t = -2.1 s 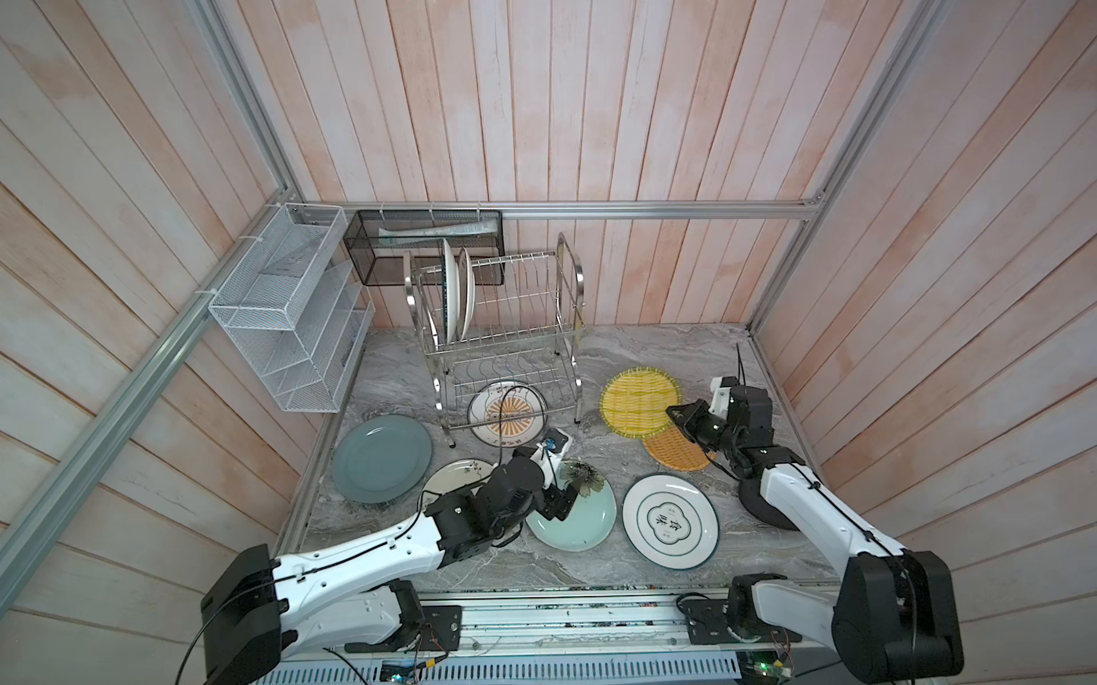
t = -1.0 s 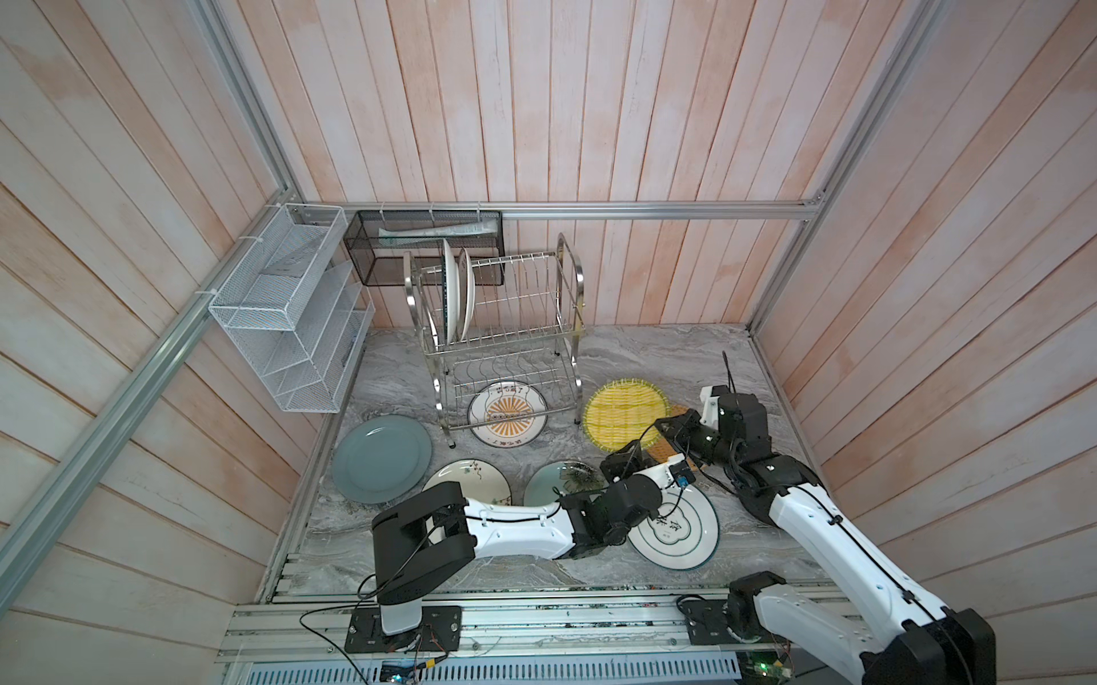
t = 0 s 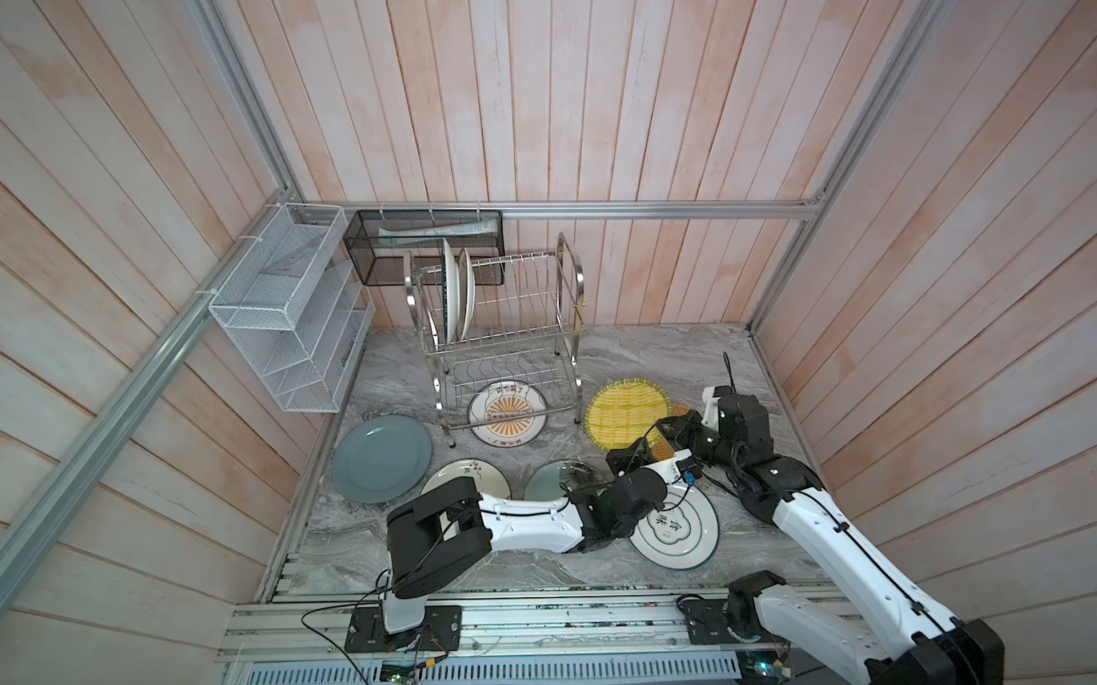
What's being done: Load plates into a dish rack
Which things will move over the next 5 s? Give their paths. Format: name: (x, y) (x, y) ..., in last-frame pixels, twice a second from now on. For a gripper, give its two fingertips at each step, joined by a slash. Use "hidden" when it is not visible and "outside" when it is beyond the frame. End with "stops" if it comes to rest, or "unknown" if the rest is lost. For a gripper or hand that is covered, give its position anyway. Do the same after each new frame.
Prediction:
yellow woven plate: (629, 416) (617, 421) (608, 426) (594, 399) (572, 278) hidden hidden hidden hidden hidden hidden
robot's left gripper: (644, 438)/(644, 441) (631, 442)/(632, 444) (621, 450)/(623, 452) (593, 431)/(596, 434) (592, 294)/(596, 295) (531, 250)/(535, 250) (504, 268)/(507, 268) (498, 282)/(501, 282) (500, 271)/(503, 271) (490, 278)/(493, 278) (485, 284)/(488, 284)
robot's right gripper: (658, 422)/(660, 425) (647, 410)/(659, 427) (674, 368)/(695, 392) (658, 393)/(676, 400) (613, 435)/(629, 418) (605, 439)/(623, 419) (604, 439)/(621, 419) (602, 440)/(620, 420) (598, 443)/(616, 423) stops

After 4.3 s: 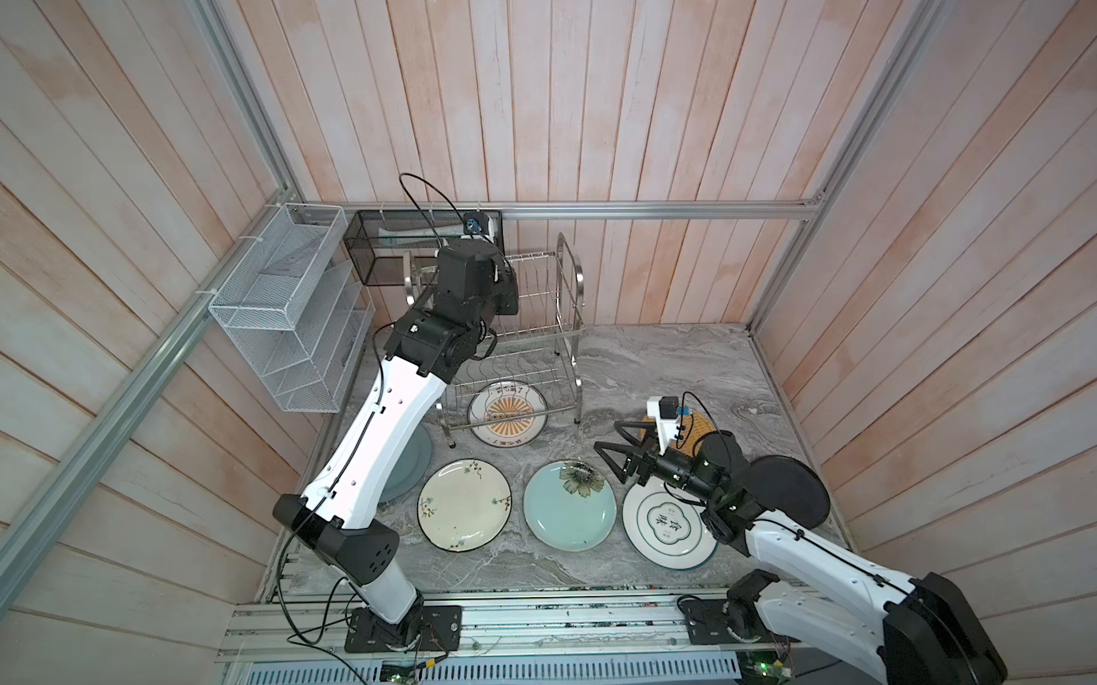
yellow woven plate: hidden hidden hidden (475, 276) (475, 283) (475, 289) (475, 294) (482, 295) (502, 302) (527, 309) (538, 308)
robot's left gripper: (494, 271)/(497, 271) (487, 283)/(490, 283) (484, 284)/(488, 283) (482, 278)/(485, 278) (479, 288)/(482, 288) (479, 291)/(482, 291) (480, 297)/(483, 297) (481, 299)/(488, 299) (479, 294)/(492, 294) (494, 297)/(505, 299) (532, 300)/(546, 311)

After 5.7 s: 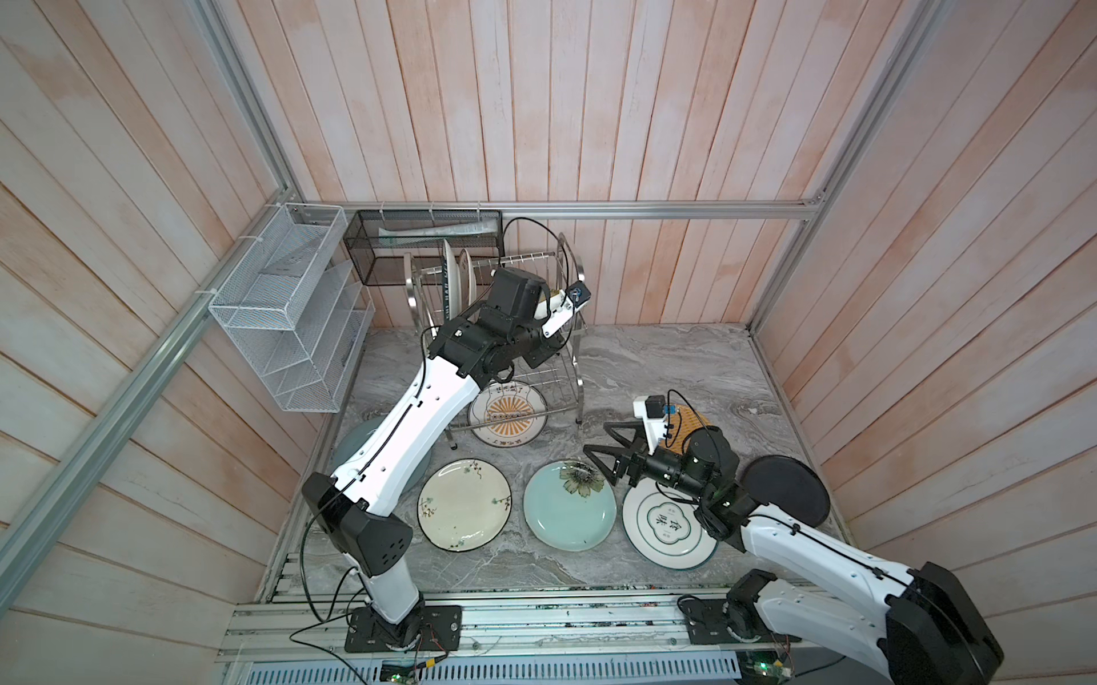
yellow woven plate: (538, 308) (538, 308) (538, 308) (543, 307) (542, 308) (540, 308) (540, 308) (540, 308) (540, 308) (538, 305) (530, 281)
robot's left gripper: (549, 323)/(554, 329) (542, 325)/(546, 331) (543, 323)/(544, 325) (551, 322)/(552, 322) (534, 291)/(549, 307) (537, 316)/(547, 336) (534, 311)/(543, 331) (536, 304)/(544, 321) (536, 312)/(539, 318) (537, 309)/(539, 312) (529, 292)/(531, 295)

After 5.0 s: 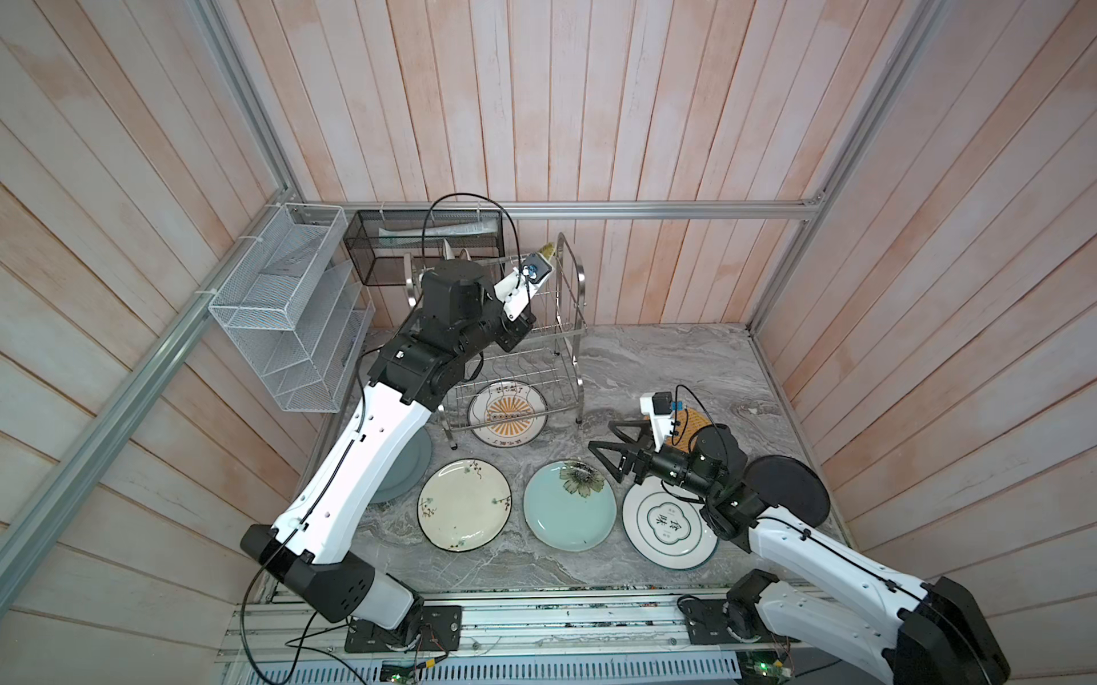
yellow woven plate: (530, 281) (548, 276) (558, 270) (555, 267) (548, 272) (544, 275) (546, 277) (550, 277) (556, 278) stops
robot's left gripper: (529, 292)/(531, 295) (546, 280)/(549, 281) (573, 265)/(576, 265) (569, 260)/(572, 260) (557, 258)/(561, 258) (562, 273)/(565, 273) (561, 272)/(564, 271) (567, 275)/(576, 274) (558, 266)/(579, 264) (534, 248)/(564, 244) (500, 276)/(554, 277)
robot's right gripper: (590, 444)/(609, 425) (598, 443)/(618, 423) (603, 448)/(622, 428) (604, 450)/(623, 429) (604, 452)/(623, 431) (603, 452)/(622, 432) (603, 452)/(622, 432) (604, 452)/(624, 431) (605, 453)/(625, 432) (606, 453)/(626, 434) (611, 445)/(636, 428)

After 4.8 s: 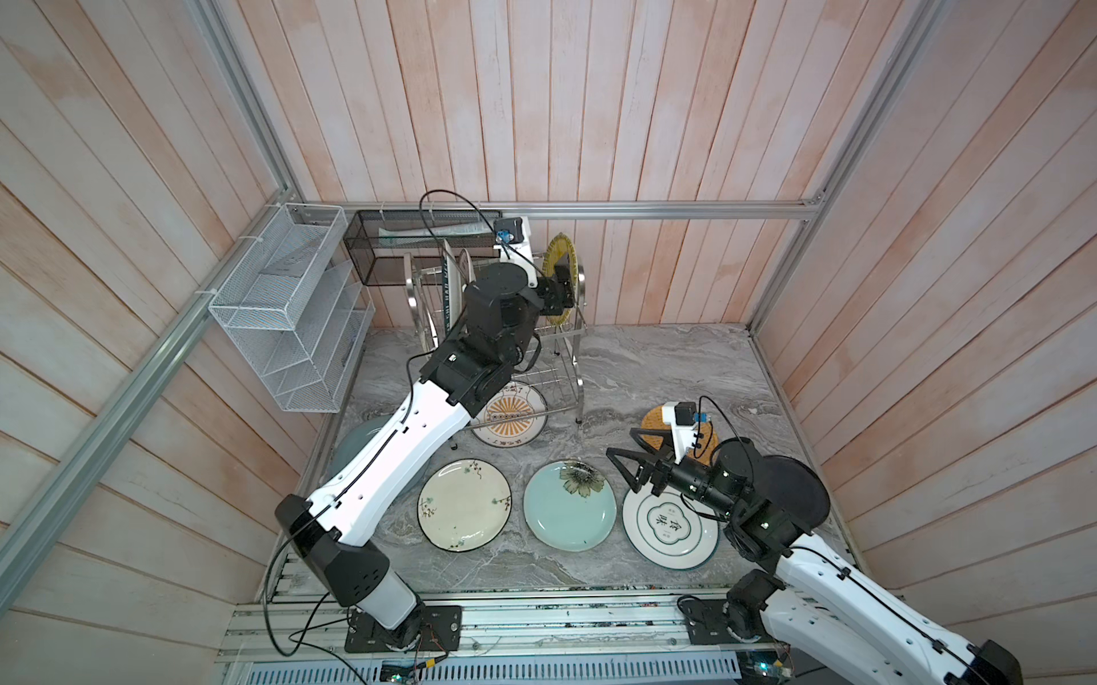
orange woven plate: (679, 437) (679, 437) (679, 437) (679, 437) (676, 435) (668, 432) (674, 423) (662, 421) (644, 423) stops
robot's left gripper: (519, 258)/(566, 256) (493, 324)/(541, 339) (484, 436)/(521, 465) (484, 455)/(519, 481) (486, 456)/(521, 482) (485, 455)/(520, 480) (479, 454)/(516, 476) (501, 455)/(535, 478) (603, 453)/(632, 491) (643, 456)/(651, 479) (651, 447)/(652, 452)
robot's right gripper: (609, 450)/(631, 432) (627, 422)/(656, 416) (691, 412)/(714, 434) (699, 429)/(718, 453) (691, 432)/(705, 452) (692, 446)/(694, 451) (701, 432)/(702, 435) (694, 424)/(696, 426) (675, 428)/(677, 431) stops

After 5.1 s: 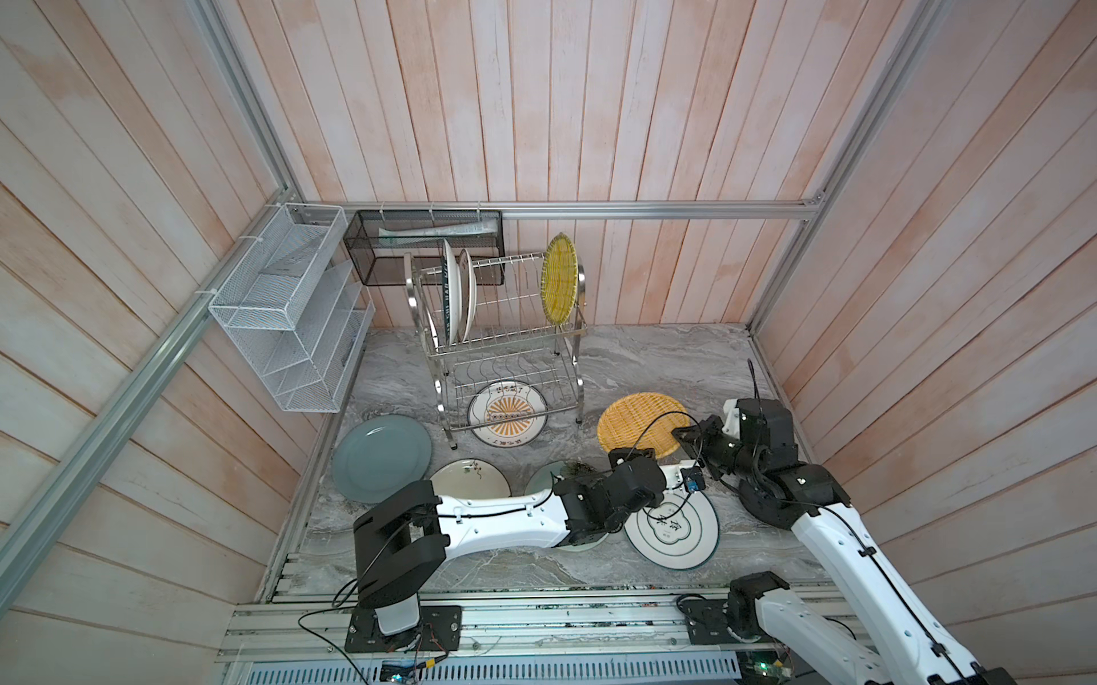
orange woven plate: (644, 426) (634, 428) (616, 452) (605, 441) (576, 315) (560, 278) (549, 270) (545, 271) (546, 276) stops
robot's left gripper: (652, 450)/(652, 452) (644, 452)/(645, 454) (624, 472)/(625, 475) (595, 482)/(597, 485) (586, 339)/(590, 341) (538, 262)/(541, 262) (551, 263)/(554, 263) (548, 273)/(550, 273) (550, 274)/(553, 274) (546, 277)/(561, 275) (543, 268)/(569, 265)
robot's right gripper: (674, 431)/(676, 434) (669, 419)/(677, 436) (663, 391)/(681, 421) (666, 372)/(686, 393) (652, 405)/(670, 417) (650, 418)/(667, 425) (641, 426)/(657, 431) stops

